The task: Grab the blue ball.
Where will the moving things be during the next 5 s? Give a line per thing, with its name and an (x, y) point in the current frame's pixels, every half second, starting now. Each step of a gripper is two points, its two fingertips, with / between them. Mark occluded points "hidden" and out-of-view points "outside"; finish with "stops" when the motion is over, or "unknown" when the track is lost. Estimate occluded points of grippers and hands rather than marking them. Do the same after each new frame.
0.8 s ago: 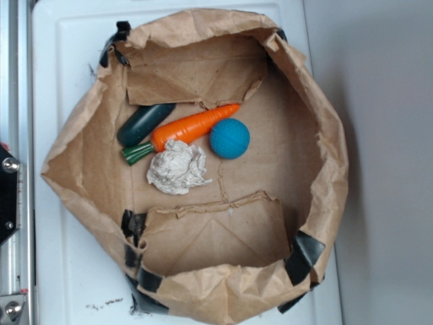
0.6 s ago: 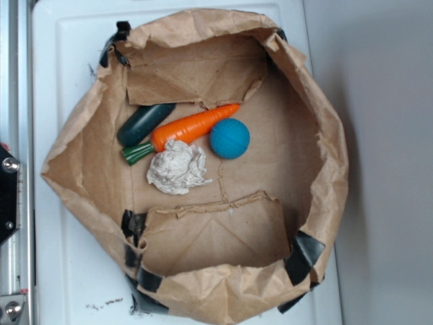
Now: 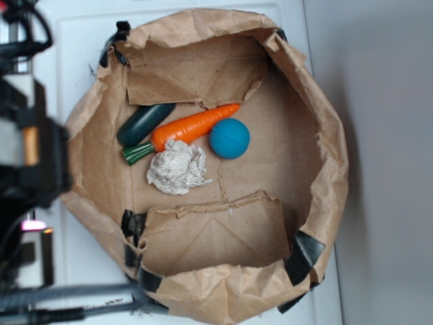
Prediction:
black robot gripper: outside (99, 86)/(99, 197) (118, 78)/(118, 185) (156, 74)/(153, 172) (222, 68)/(218, 152) (195, 87)/(191, 163) (181, 102)/(176, 173) (190, 100)/(185, 171) (211, 108)/(206, 176) (239, 114)/(235, 177) (250, 116)/(243, 175)

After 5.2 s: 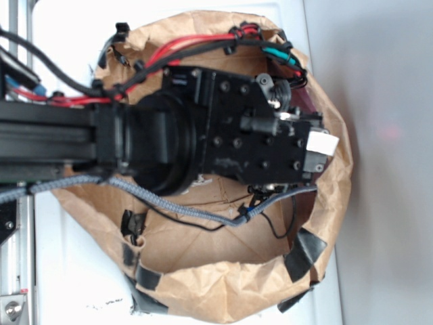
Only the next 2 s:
black robot gripper: (252, 116)/(244, 173) (245, 109)/(240, 168) (233, 106)/(230, 166) (229, 112)/(226, 164) (231, 118)/(227, 160)

